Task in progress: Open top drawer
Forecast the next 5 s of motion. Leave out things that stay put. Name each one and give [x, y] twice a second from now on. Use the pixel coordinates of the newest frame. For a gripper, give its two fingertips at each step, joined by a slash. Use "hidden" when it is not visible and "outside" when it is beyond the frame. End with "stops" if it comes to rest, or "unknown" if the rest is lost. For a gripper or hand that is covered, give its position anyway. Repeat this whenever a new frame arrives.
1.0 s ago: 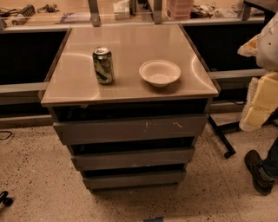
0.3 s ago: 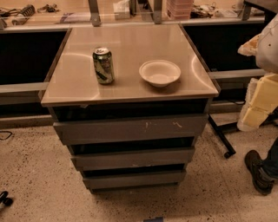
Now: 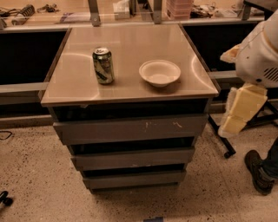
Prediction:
robot gripper with yellow fingers: [221, 58]/[223, 134] [190, 78]/[194, 150] [164, 95]/[170, 163] [158, 105]/[163, 168] [159, 107]/[163, 169] [158, 108]/[162, 168] [158, 110]/[161, 168] [158, 110]/[159, 166] [156, 109]/[157, 160] [156, 109]/[155, 155] [154, 110]/[153, 153]

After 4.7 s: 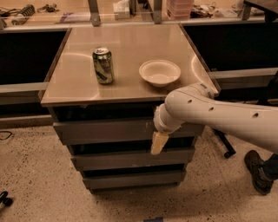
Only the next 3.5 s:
gray top drawer: [131, 127] [131, 127] [131, 127] [131, 127] [131, 127] [131, 132] [131, 135] [132, 137]
robot gripper with yellow fingers: [156, 109]/[154, 153] [154, 110]/[153, 153] [152, 112]/[152, 153] [152, 113]/[152, 154] [151, 115]/[152, 156] [152, 119]/[153, 161] [153, 123]/[154, 167] [154, 126]/[156, 171]

